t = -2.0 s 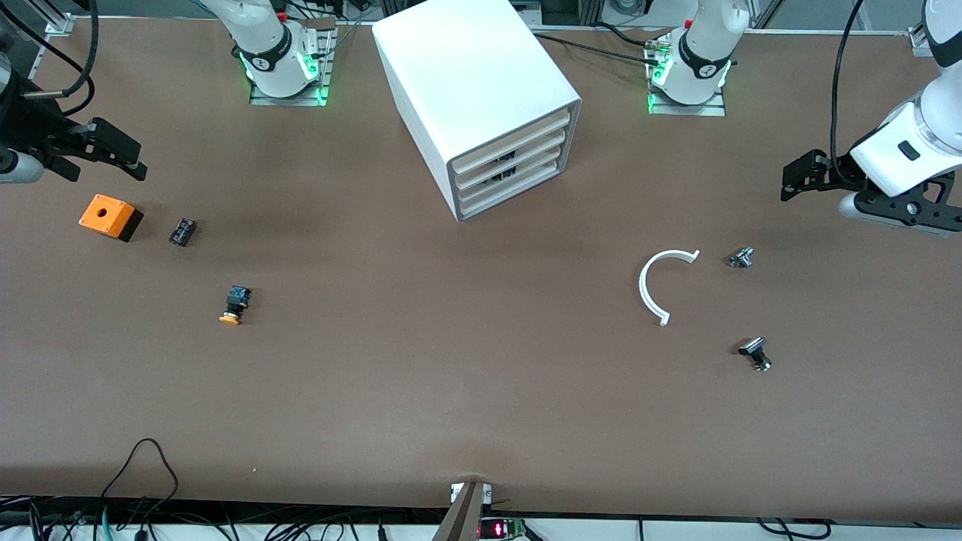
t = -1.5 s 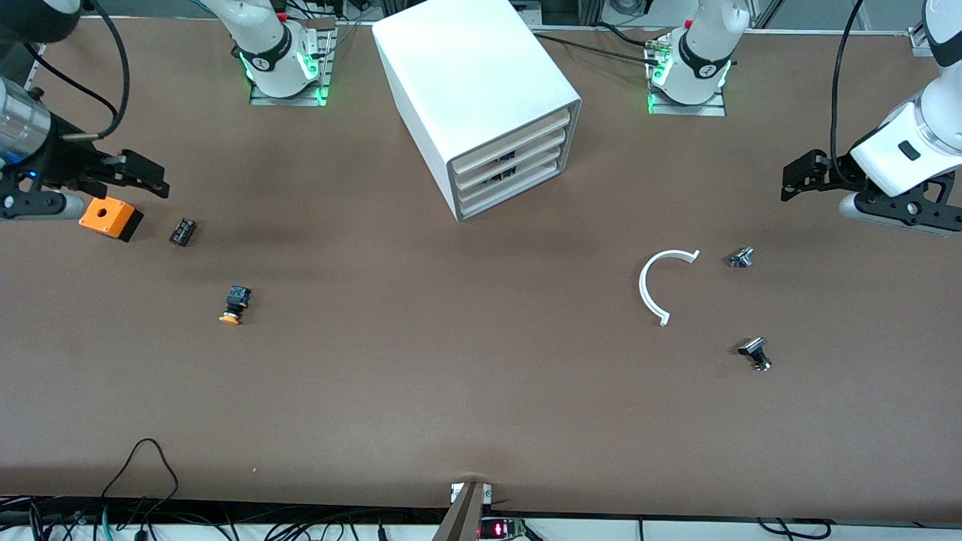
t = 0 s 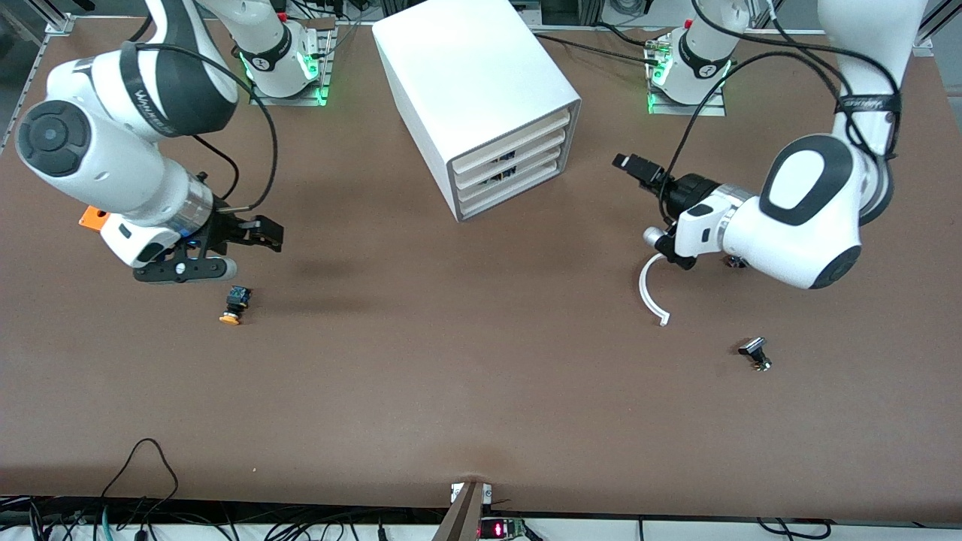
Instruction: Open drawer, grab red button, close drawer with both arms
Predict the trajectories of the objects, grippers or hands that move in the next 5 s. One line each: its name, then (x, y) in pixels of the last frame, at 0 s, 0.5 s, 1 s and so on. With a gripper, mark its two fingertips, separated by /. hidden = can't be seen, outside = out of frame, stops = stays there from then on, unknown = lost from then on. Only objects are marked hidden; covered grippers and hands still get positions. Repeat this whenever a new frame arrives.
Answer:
white top drawer: (495, 117) (495, 117) (495, 117) (495, 117) (495, 117) (495, 117) (496, 121) (504, 138) (515, 162) (522, 176) (525, 182)
red push button: hidden hidden hidden hidden hidden hidden hidden (510, 172) (523, 195) (529, 210) (532, 216)
robot's left gripper: (615, 160)/(639, 181) (560, 184)/(576, 209) (543, 167)/(549, 188) (536, 148)/(539, 166) (529, 140)/(531, 157) (525, 140)/(528, 157) (522, 144)/(523, 147) (537, 166)/(538, 168) (553, 193)/(554, 195) (559, 209)/(560, 214) (593, 218)/(603, 242)
robot's right gripper: (226, 250)/(276, 248) (246, 258)/(295, 258) (279, 253)/(326, 258) (317, 241)/(362, 252) (345, 235)/(388, 250) (373, 233)/(414, 254) (398, 233)/(436, 260) (422, 227)/(457, 257) (461, 208)/(494, 241) (493, 203)/(522, 236) (519, 206)/(546, 237)

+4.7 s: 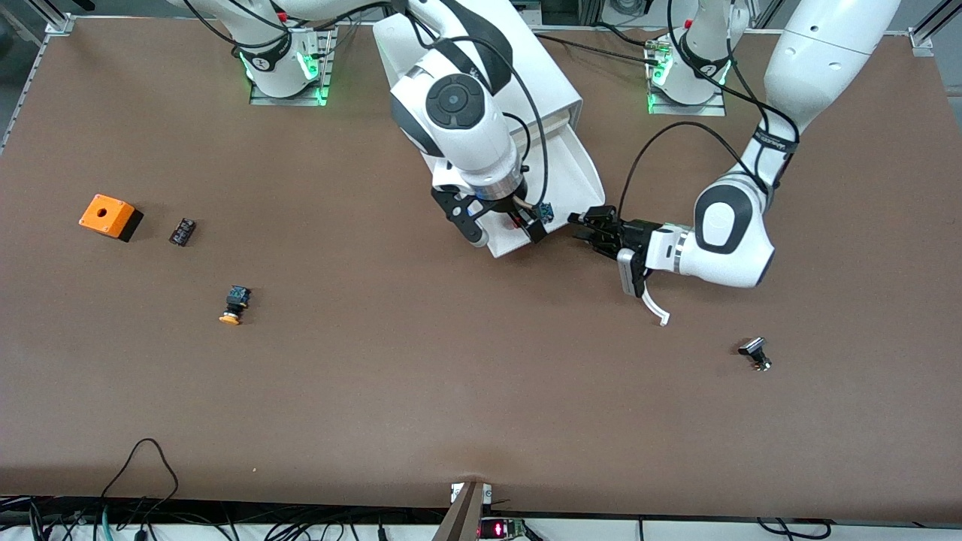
white top drawer: (525, 182) (525, 182) (525, 182) (525, 182) (525, 182) (525, 182) (525, 182) (516, 164) (507, 144) (501, 130) (495, 117)
red push button: (532, 216) (532, 216) (532, 216) (513, 232) (488, 251) (412, 280) (324, 308) (288, 314) (258, 317) (264, 312) (272, 307)
robot's left gripper: (569, 219)/(573, 233) (613, 214)/(631, 238) (657, 225)/(687, 241) (670, 248)/(716, 256) (642, 254)/(690, 250) (590, 261)/(631, 248) (551, 255)/(587, 238) (528, 236)/(566, 221) (511, 209)/(549, 196) (500, 192)/(538, 180) (494, 181)/(531, 170)
robot's right gripper: (506, 205)/(535, 237) (519, 207)/(546, 238) (528, 208)/(548, 231) (538, 214)/(549, 227) (504, 237)/(517, 250) (411, 272)/(430, 278) (317, 300)/(338, 299) (280, 313)/(299, 310) (250, 314)/(267, 311) (258, 304)/(277, 301) (235, 310)/(275, 305)

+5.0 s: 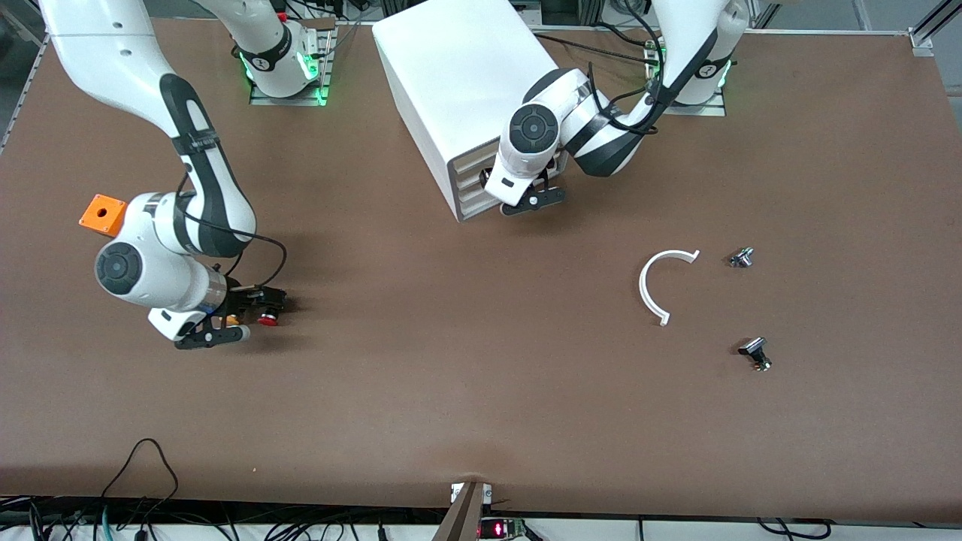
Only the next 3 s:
robot's left gripper: (494, 181)/(531, 170) (498, 186)/(536, 174) (537, 205)/(579, 191) (602, 225)/(651, 218) (695, 234)/(750, 238) (792, 193)/(854, 199) (779, 179)/(840, 185)
robot's right gripper: (236, 310)/(275, 304) (191, 296)/(236, 289) (136, 254)/(191, 248) (81, 210)/(143, 214) (49, 168)/(113, 173) (39, 153)/(104, 157) (41, 161)/(105, 166)

